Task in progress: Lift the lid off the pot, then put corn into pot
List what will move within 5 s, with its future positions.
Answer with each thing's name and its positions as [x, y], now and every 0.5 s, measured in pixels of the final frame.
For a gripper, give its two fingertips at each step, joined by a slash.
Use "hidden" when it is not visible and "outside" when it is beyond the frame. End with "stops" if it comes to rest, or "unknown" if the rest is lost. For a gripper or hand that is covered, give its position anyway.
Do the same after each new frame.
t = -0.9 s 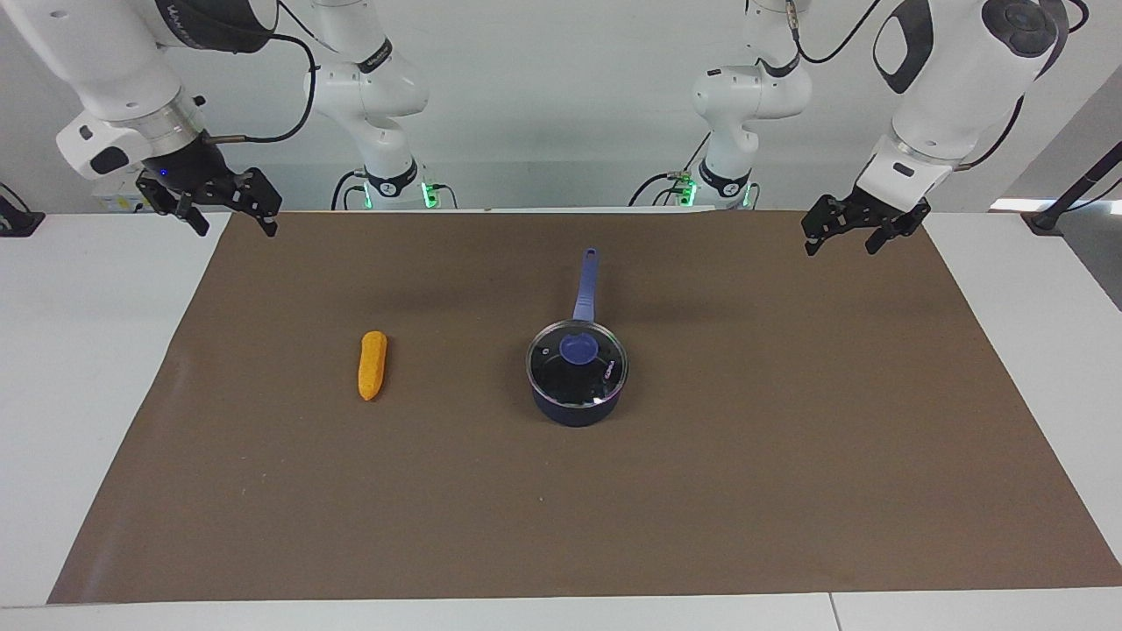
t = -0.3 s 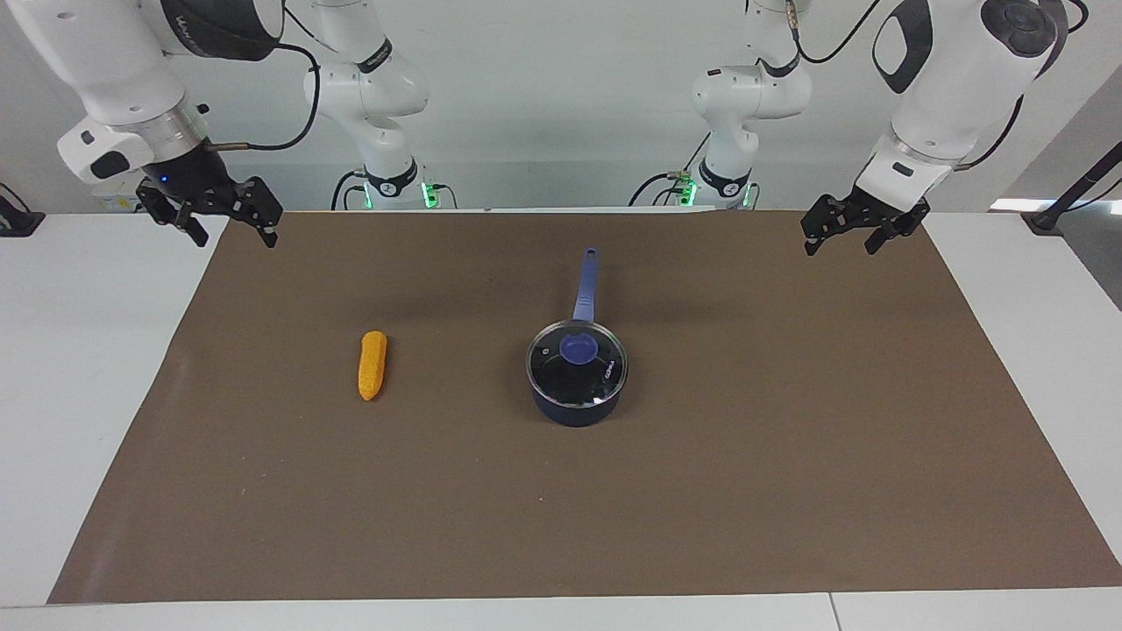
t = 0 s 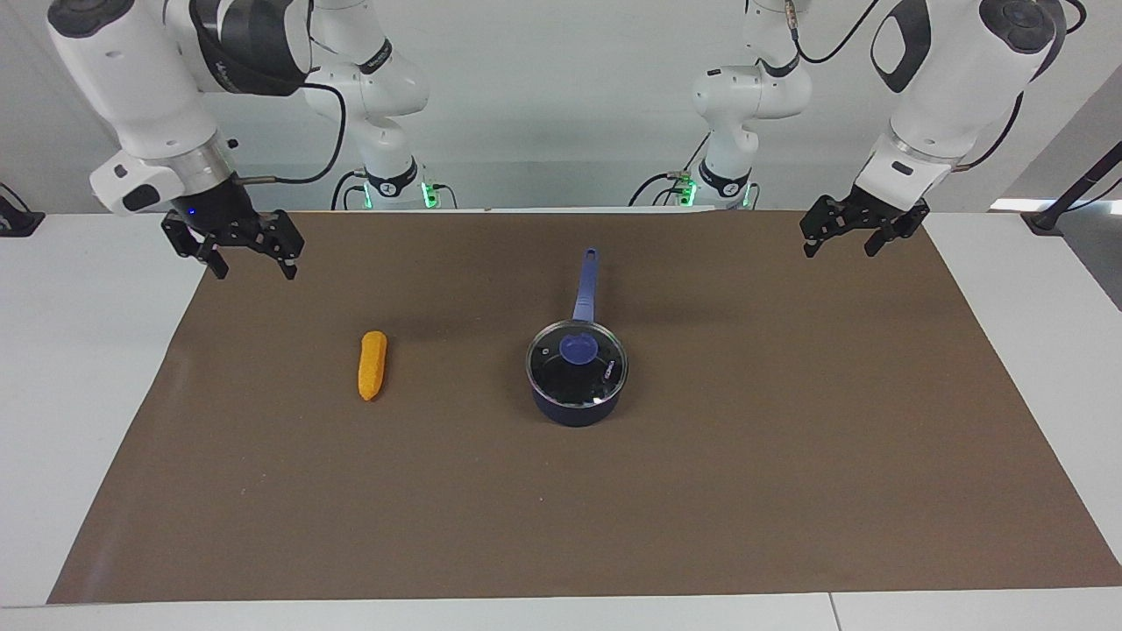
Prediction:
robot's left gripper: [814, 253]/[870, 252] [720, 278]/[776, 280] [587, 334]/[641, 333] [563, 353]/[615, 349] [548, 357]/[600, 353] [556, 361]/[607, 357] [557, 362]/[608, 358] [560, 362]/[608, 358] [561, 361]/[600, 358] [562, 361]/[598, 358] [565, 347]/[602, 344]
robot's right gripper: [224, 274]/[288, 275] [291, 344]/[348, 348] [345, 354]/[394, 358] [354, 359]/[402, 357] [346, 364]/[386, 364] [360, 367]/[379, 366] [348, 354]/[368, 354] [362, 340]/[384, 339] [363, 341]/[385, 340] [363, 341]/[385, 340] [373, 342]/[396, 340]

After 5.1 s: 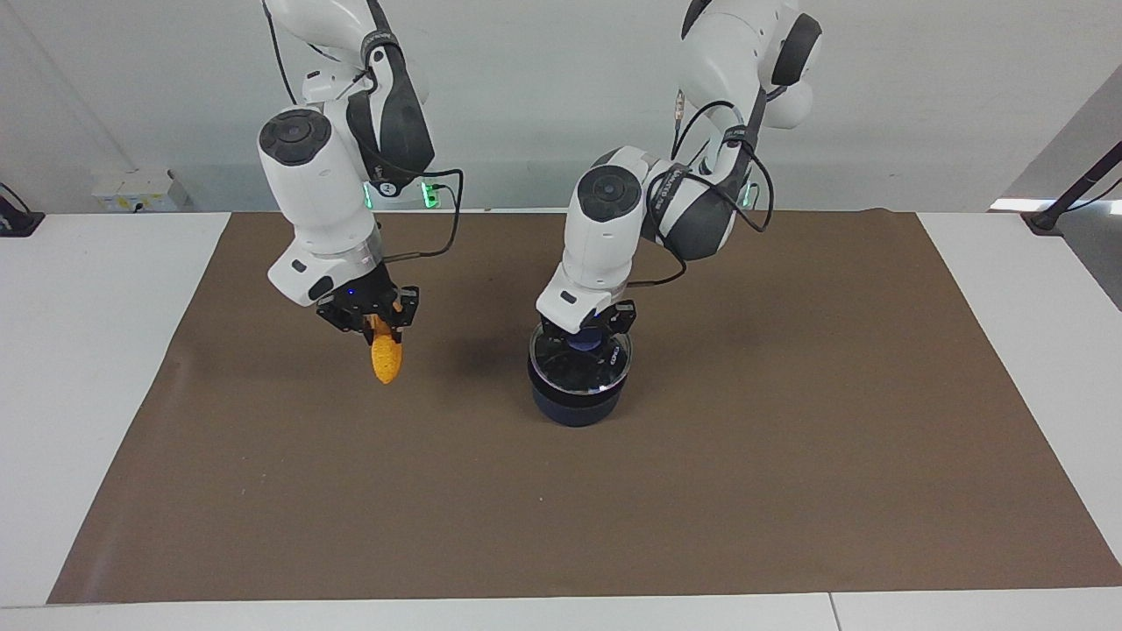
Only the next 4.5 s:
yellow corn cob: [384, 351] [509, 338] [599, 356] [589, 372] stops
glass lid with blue knob: [580, 354] [701, 344] [842, 370] [843, 380] [831, 379] stops
robot's left gripper: [575, 339]/[612, 335] [689, 340]/[728, 337] [835, 366]/[872, 367] [838, 376]/[872, 378] [825, 376]/[858, 378] [821, 374]/[869, 377] [831, 346]/[885, 349] [825, 295]/[882, 299] [829, 265]/[886, 268] [822, 250]/[879, 251]
robot's right gripper: [386, 341]/[409, 338] [499, 332]/[522, 330] [587, 353]/[609, 349] [577, 370]/[597, 366] [577, 370]/[613, 361] [494, 342]/[551, 338] [323, 263]/[387, 265] [259, 248]/[323, 251] [255, 240]/[318, 245] [251, 233]/[312, 238]

